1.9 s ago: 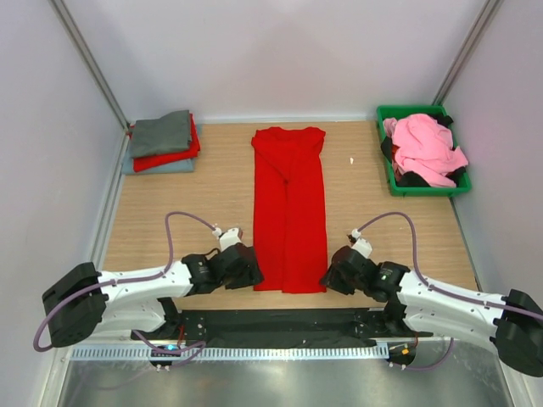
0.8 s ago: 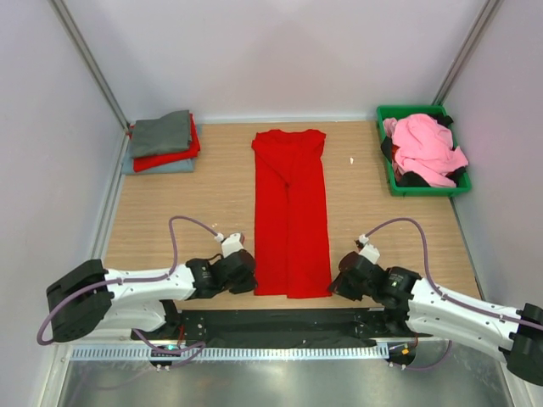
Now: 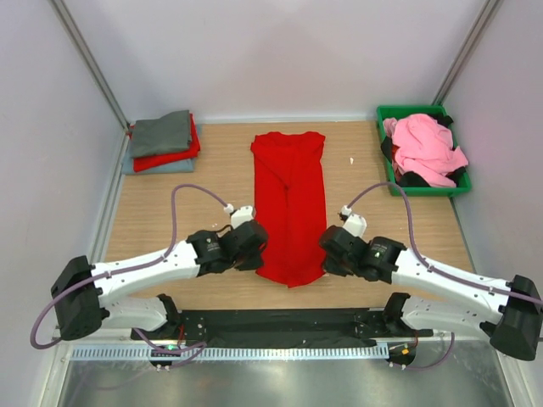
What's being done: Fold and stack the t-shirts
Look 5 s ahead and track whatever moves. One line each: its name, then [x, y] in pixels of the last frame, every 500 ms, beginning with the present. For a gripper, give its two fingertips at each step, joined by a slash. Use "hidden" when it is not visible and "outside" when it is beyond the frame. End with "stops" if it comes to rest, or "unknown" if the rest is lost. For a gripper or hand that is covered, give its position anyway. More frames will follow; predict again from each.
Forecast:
red t-shirt: [289, 206] [290, 192] [291, 188] [291, 186] [290, 185] [290, 185] [290, 185] [290, 189] [290, 204] [289, 211] [289, 214]
robot's left gripper: [260, 260]/[261, 260] [256, 230]/[256, 230] [260, 208]/[260, 208] [260, 201]/[260, 201] [252, 198]/[262, 198] [230, 191]/[251, 189] [242, 235]/[261, 228] [256, 230]/[263, 227] [265, 245]/[265, 245] [244, 273]/[260, 270] [255, 260]/[260, 259]
robot's right gripper: [325, 264]/[325, 264] [332, 228]/[332, 228] [328, 206]/[328, 206] [327, 197]/[327, 197] [319, 191]/[330, 193] [326, 188]/[352, 193] [319, 228]/[338, 236] [322, 233]/[328, 235] [330, 244]/[331, 245] [334, 258]/[355, 267] [336, 250]/[338, 250]

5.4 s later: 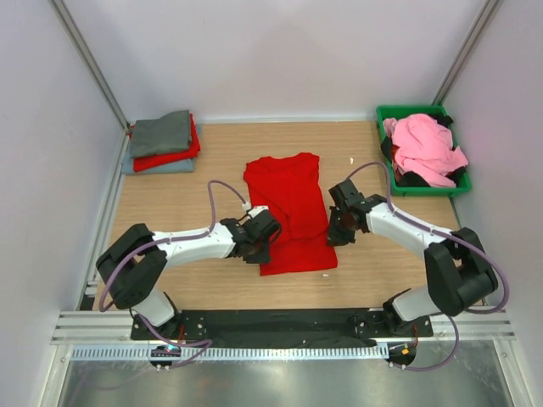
red t-shirt: [289, 214] [289, 213] [289, 213] [289, 213] [289, 213] [289, 213] [289, 213] [285, 219] [281, 219] [279, 207] [281, 201]
robot's left gripper: [262, 261]/[267, 260] [266, 253]/[270, 253] [258, 252]/[265, 253] [244, 252]/[264, 253] [249, 269]/[265, 268] [256, 269]/[268, 267] [266, 267]/[267, 267] [262, 277]/[262, 277] [248, 250]/[248, 250] [243, 205]/[244, 205] [244, 156]/[260, 151]
robot's right gripper: [328, 243]/[329, 244] [320, 233]/[321, 233] [314, 216]/[314, 216] [312, 199]/[334, 202] [328, 257]/[350, 262] [326, 260]/[344, 266] [329, 261]/[331, 262] [331, 264]/[331, 264] [325, 242]/[325, 242] [318, 198]/[318, 198] [306, 142]/[331, 151]

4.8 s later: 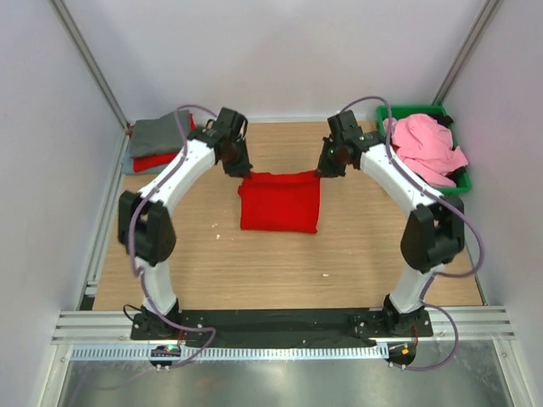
red t-shirt: [280, 202] [282, 199] [283, 198] [283, 198] [283, 198] [271, 190] [262, 190] [254, 191] [247, 196] [245, 195] [263, 188]
robot's left gripper: [246, 176]/[251, 175] [227, 184]/[245, 176] [246, 167]/[257, 163] [260, 174]/[268, 170] [265, 173]/[265, 173] [258, 152]/[258, 152] [241, 165]/[241, 165] [222, 176]/[222, 176] [220, 178]/[220, 178] [219, 194]/[220, 194] [244, 170]/[245, 170]
robot's right gripper: [318, 175]/[319, 175] [316, 155]/[341, 164] [322, 202]/[347, 211] [333, 204]/[360, 211] [335, 211]/[362, 218] [336, 215]/[363, 222] [336, 221]/[363, 228] [333, 220]/[359, 226] [292, 163]/[314, 171] [285, 165]/[303, 175] [325, 176]/[347, 184]

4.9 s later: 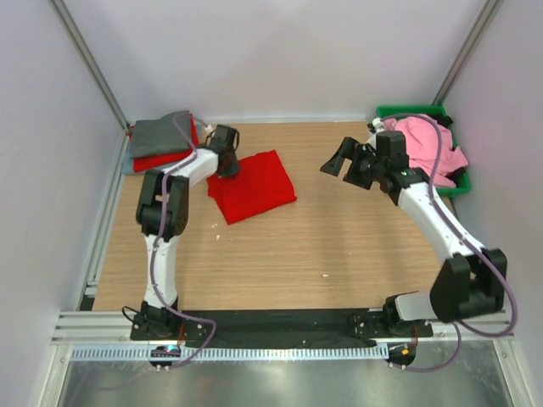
red t-shirt: [252, 187] [296, 196] [294, 200] [293, 200] [293, 199] [291, 199] [292, 200] [292, 201] [288, 200] stops
robot's left gripper: [235, 175]/[235, 175] [289, 183]/[289, 183] [276, 174]/[276, 174] [280, 176]/[281, 176] [294, 174]/[294, 174] [293, 176]/[293, 176] [290, 177]/[290, 177] [265, 165]/[266, 166] [243, 158]/[265, 168] [236, 163]/[263, 168] [235, 186]/[255, 185]
robot's right gripper: [322, 169]/[344, 178] [342, 196]/[364, 210] [343, 187]/[354, 205] [335, 167]/[344, 185] [316, 157]/[324, 171] [300, 145]/[304, 156] [295, 163]/[300, 174] [298, 166]/[305, 175] [305, 165]/[315, 175] [311, 163]/[323, 171] [306, 171]/[318, 178]

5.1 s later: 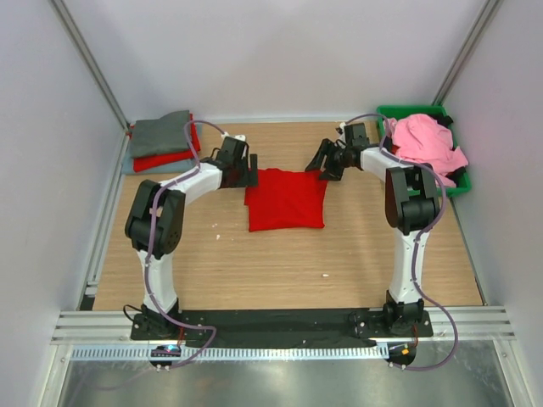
red t-shirt: [287, 199] [287, 199] [283, 198] [283, 193] [285, 187] [299, 177] [309, 180] [318, 181] [310, 198] [294, 215] [294, 215]
robot's left gripper: [237, 184]/[257, 183] [245, 178]/[259, 176] [255, 175]/[255, 175] [258, 165]/[258, 165] [264, 154]/[264, 154] [267, 149]/[280, 148] [270, 156]/[285, 157] [294, 185]/[307, 188] [289, 215]/[304, 218] [251, 188]/[283, 187] [227, 202]/[256, 199]
robot's right gripper: [306, 170]/[318, 177] [304, 172]/[312, 176] [306, 177]/[307, 177] [308, 165]/[309, 166] [315, 169]/[316, 169] [334, 167]/[334, 167] [347, 181]/[348, 181] [350, 182]/[363, 189] [360, 181]/[378, 191] [306, 162]/[327, 178] [324, 138]/[337, 164]

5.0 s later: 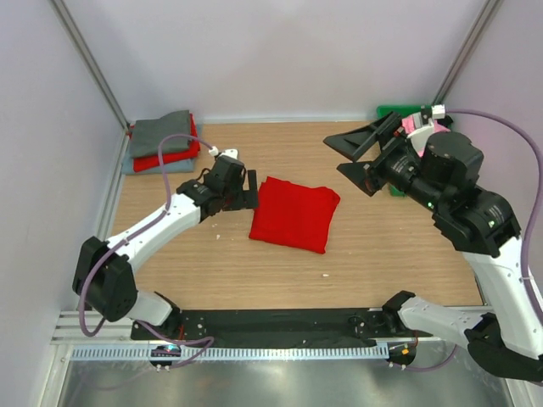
red t-shirt: [294, 215] [294, 215] [294, 215] [294, 215] [294, 215] [297, 217] [258, 183] [224, 163] [208, 135] [174, 108] [161, 105]
robot's left gripper: [226, 203]/[255, 200] [232, 196]/[259, 192] [243, 180]/[268, 176] [255, 176]/[272, 170] [269, 189]/[280, 185] [282, 194]/[282, 194] [247, 154]/[248, 154] [220, 133]/[221, 133] [206, 109]/[207, 109] [167, 80]/[167, 80] [147, 74]/[148, 73]
robot's right gripper: [325, 138]/[338, 164] [318, 141]/[330, 167] [306, 162]/[323, 185] [305, 182]/[324, 200] [304, 186]/[325, 204] [307, 192]/[328, 208] [322, 208]/[341, 218] [318, 241]/[337, 249] [324, 270]/[343, 276] stops

